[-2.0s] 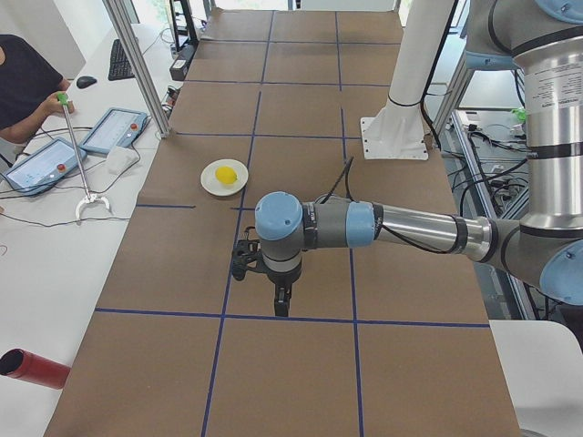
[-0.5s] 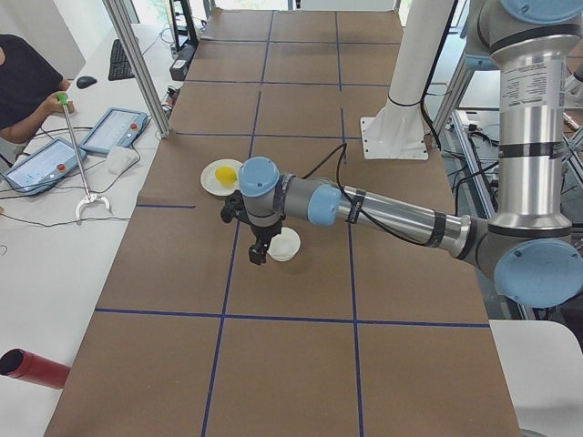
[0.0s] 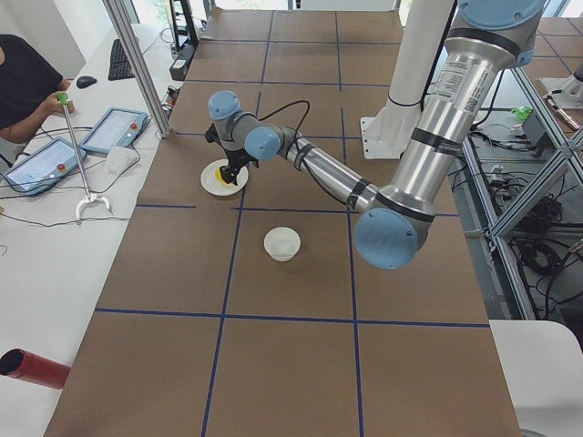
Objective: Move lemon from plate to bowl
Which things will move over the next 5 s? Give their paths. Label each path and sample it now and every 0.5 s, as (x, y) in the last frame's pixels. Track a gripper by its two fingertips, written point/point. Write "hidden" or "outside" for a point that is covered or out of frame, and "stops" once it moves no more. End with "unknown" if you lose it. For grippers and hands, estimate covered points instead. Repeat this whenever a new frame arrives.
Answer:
yellow lemon: (226, 175) (226, 175) (226, 175) (227, 176) (226, 174) (226, 173) (226, 172) (253, 199) (276, 223) (281, 233) (284, 240)
robot's left gripper: (236, 185)/(256, 169) (227, 168)/(246, 155) (216, 173)/(232, 160) (220, 178)/(234, 164) (219, 183)/(234, 170) (217, 185)/(231, 172) (219, 177)/(229, 168) (241, 193)/(251, 182) (269, 232)/(279, 219) (275, 243)/(284, 230) (276, 249)/(285, 236)

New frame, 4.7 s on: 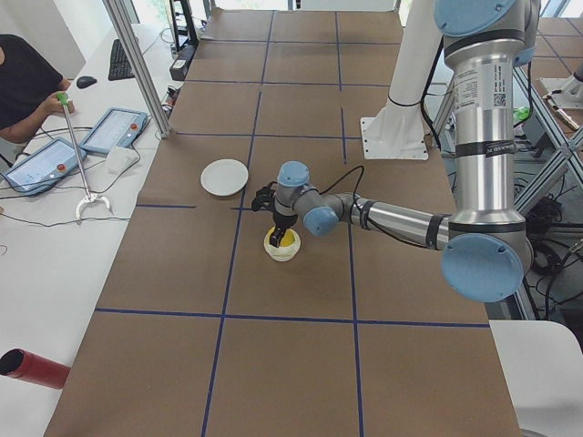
robot's left gripper: (276, 246)/(284, 233) (277, 250)/(285, 237) (278, 250)/(288, 233) (281, 247)/(293, 227) (268, 274)/(277, 248) (260, 336)/(269, 301) (270, 323)/(275, 289) (276, 307)/(284, 276) (279, 311)/(286, 279) (278, 317)/(284, 284) (279, 317)/(284, 283)

